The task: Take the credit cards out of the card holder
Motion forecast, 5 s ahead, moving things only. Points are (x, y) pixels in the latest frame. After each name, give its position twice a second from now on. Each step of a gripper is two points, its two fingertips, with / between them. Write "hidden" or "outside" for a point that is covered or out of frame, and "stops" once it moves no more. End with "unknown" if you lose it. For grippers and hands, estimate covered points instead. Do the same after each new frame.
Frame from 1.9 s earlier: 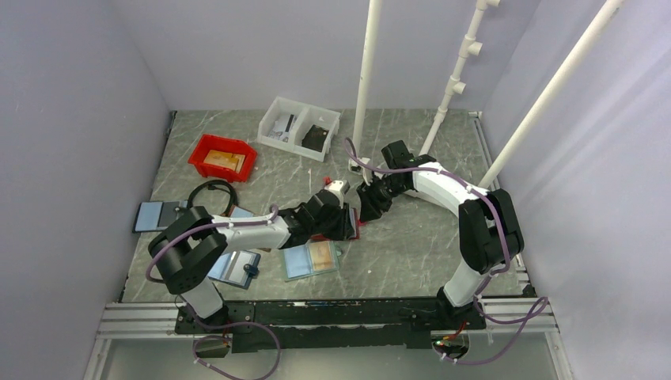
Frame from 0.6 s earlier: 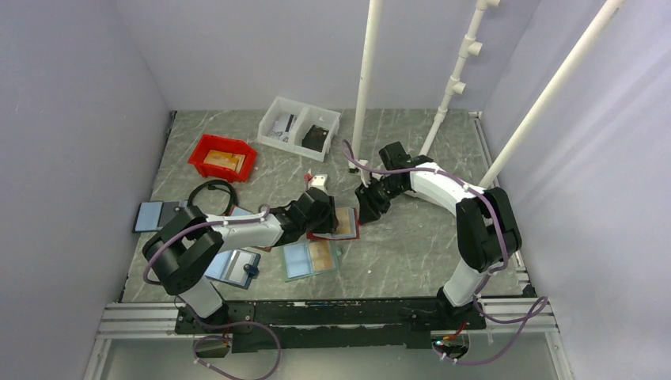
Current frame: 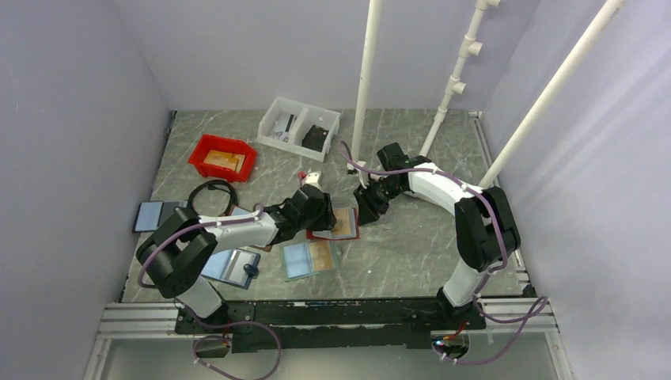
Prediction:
robot's left gripper: (323, 220)/(335, 220) (323, 221)/(335, 220) (323, 221)/(335, 220) (322, 221)/(335, 220) (323, 218)/(335, 217) (323, 219)/(335, 218) (323, 219)/(335, 218) (323, 218)/(335, 217) (322, 217)/(334, 217) (315, 212)/(332, 212) (311, 204)/(333, 207)

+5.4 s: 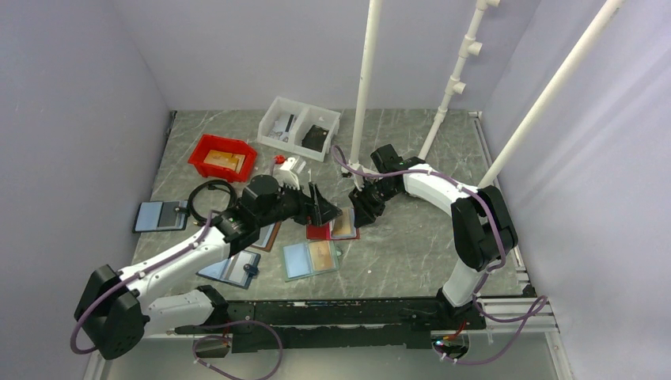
robot's left gripper: (323, 206)/(341, 211) (330, 217)/(347, 219) (333, 215)/(346, 215) (348, 212)/(355, 214) (348, 229)/(350, 229) (334, 225)/(345, 225) (327, 225)/(339, 225) (327, 226)/(338, 226) (328, 228)/(344, 228) stops

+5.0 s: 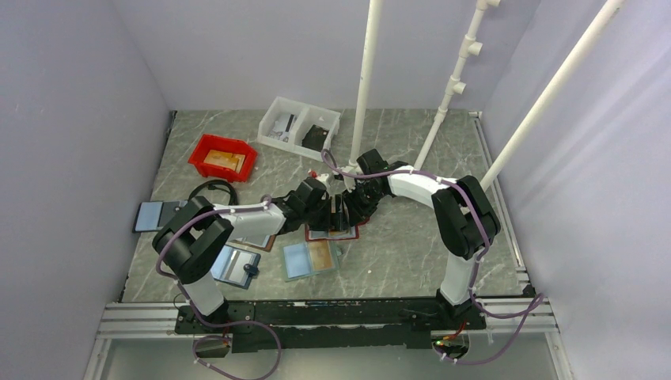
robot's left gripper: (329, 227)/(348, 227) (327, 227)/(343, 227) (325, 227)/(339, 225) (328, 228)/(340, 226) (330, 229)/(342, 227) (330, 230)/(343, 228) (323, 230)/(335, 226) (329, 221)/(338, 219) stops
robot's right gripper: (350, 225)/(352, 222) (349, 225)/(352, 223) (346, 221)/(350, 217) (340, 218)/(346, 213) (336, 212)/(344, 207) (337, 216)/(338, 216) (339, 216)/(339, 216) (342, 212)/(342, 212) (344, 218)/(346, 217) stops

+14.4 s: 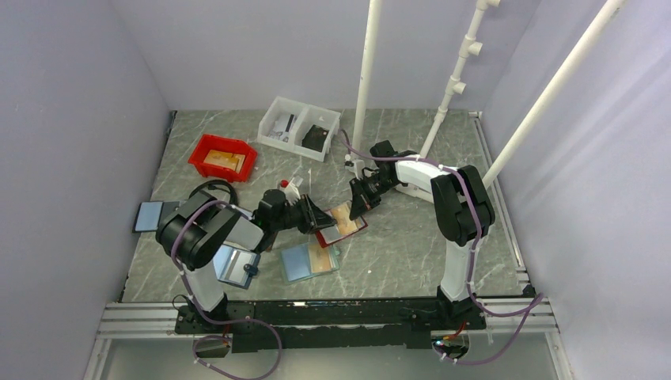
red card holder: (340, 224) (339, 224) (339, 225) (339, 226) (339, 225) (339, 223) (340, 222) (337, 224) (334, 226) (331, 229) (328, 230)
robot's left gripper: (334, 223)/(336, 221) (331, 226)/(336, 223) (332, 225)/(337, 222) (331, 225)/(336, 221) (334, 218)/(339, 214) (334, 213)/(343, 206) (337, 214)/(343, 208) (336, 210)/(337, 210) (338, 215)/(338, 215) (333, 224)/(333, 224) (327, 226)/(327, 226)
robot's right gripper: (351, 218)/(351, 218) (349, 219)/(350, 218) (347, 221)/(349, 220) (347, 221)/(347, 221) (348, 216)/(348, 216) (348, 213)/(348, 213) (348, 213)/(348, 213) (350, 217)/(350, 217) (348, 218)/(351, 218) (347, 221)/(352, 212) (359, 243)/(358, 221)

